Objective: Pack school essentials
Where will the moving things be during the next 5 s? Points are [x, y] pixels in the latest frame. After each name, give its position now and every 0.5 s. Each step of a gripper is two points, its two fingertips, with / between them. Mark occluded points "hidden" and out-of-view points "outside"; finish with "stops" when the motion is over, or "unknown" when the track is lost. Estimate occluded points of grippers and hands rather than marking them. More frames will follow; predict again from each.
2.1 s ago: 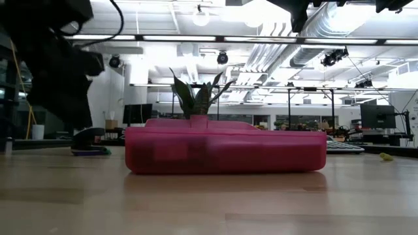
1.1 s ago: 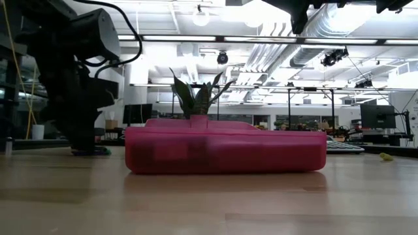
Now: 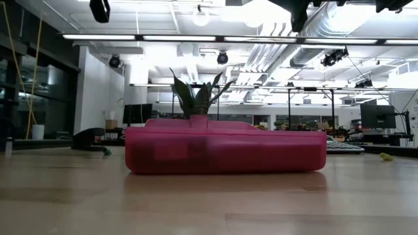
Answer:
flat purple eraser: hidden hidden hidden hidden hidden hidden hidden hidden [257, 18] [252, 22] [247, 26]
robot's left gripper: outside outside [166, 2]/outside [179, 3]/outside [182, 0]/outside outside [183, 0]/outside outside outside outside outside
robot's right gripper: outside outside outside/[231, 2] [200, 12]/[198, 18] outside outside outside [238, 8]/[238, 8] [262, 24]/[262, 24] outside outside

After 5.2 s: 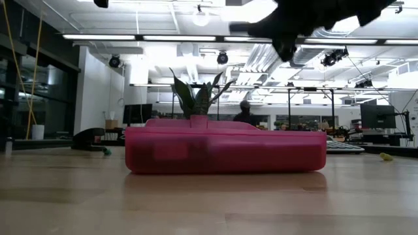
flat purple eraser: [245, 28] [242, 111] [243, 124] hidden hidden hidden hidden hidden hidden hidden hidden
robot's right gripper: [250, 29]/[250, 29] [254, 111]/[254, 111] [252, 123]/[253, 124] [248, 117]/[256, 131] [252, 59]/[256, 74] outside outside outside [269, 29]/[272, 41] [360, 111]/[376, 114] [372, 123]/[391, 124]

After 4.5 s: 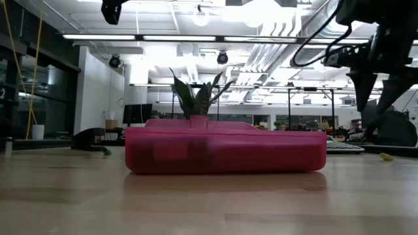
small yellow cap eraser: [386, 157] [386, 157] [386, 157] [386, 157] [386, 157] [378, 150] [322, 102] [250, 12] hidden [256, 50] [267, 118]
robot's right gripper: [360, 111]/[376, 114] [372, 123]/[391, 124] [373, 141]/[391, 142] [379, 157]/[398, 157] [381, 157]/[396, 157] [387, 157]/[390, 156] [314, 115]/[316, 115] outside outside [257, 57]/[257, 58] [268, 120]/[267, 120]

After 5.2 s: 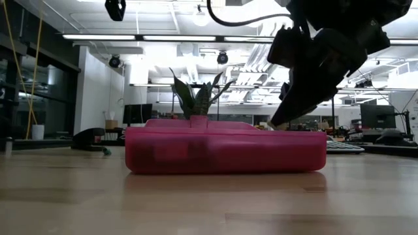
robot's left gripper: outside outside outside outside outside outside outside [137, 51]/[140, 43] [110, 131]/[122, 128] [99, 153]/[113, 153] [104, 152]/[113, 152]
robot's right gripper: [273, 125]/[272, 126] [257, 81]/[254, 92] outside outside outside outside outside outside outside stops

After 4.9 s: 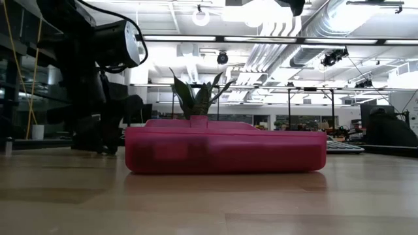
small green cap eraser: [106, 151] [109, 151] [125, 82] hidden hidden hidden hidden [199, 3] [199, 3] hidden [208, 6]
robot's left gripper: [103, 152]/[114, 152] [109, 155]/[112, 155] [127, 85]/[127, 85] outside outside outside outside outside [198, 3]/[198, 2] [205, 0]/outside [207, 5]/[207, 4]
robot's right gripper: outside outside outside outside outside outside outside outside/[204, 3] outside/[200, 2] outside/[202, 6] [198, 1]/[203, 7]

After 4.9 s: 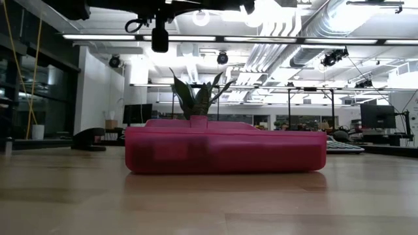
small green cap eraser: [208, 6] hidden hidden [225, 20] [250, 100] hidden hidden hidden hidden hidden hidden
robot's left gripper: [207, 5]/[207, 4] [207, 5]/[207, 3] [204, 3]/outside outside outside outside outside outside outside outside [153, 4]/outside
robot's right gripper: outside/[203, 6] [200, 4]/[203, 8] [200, 3]/[203, 7] [219, 4]/[221, 8] [250, 86]/[248, 91] [281, 136]/[277, 138] [286, 129]/[274, 133] [254, 41]/[254, 57] outside/[246, 12] outside/[245, 14] outside/[245, 14]

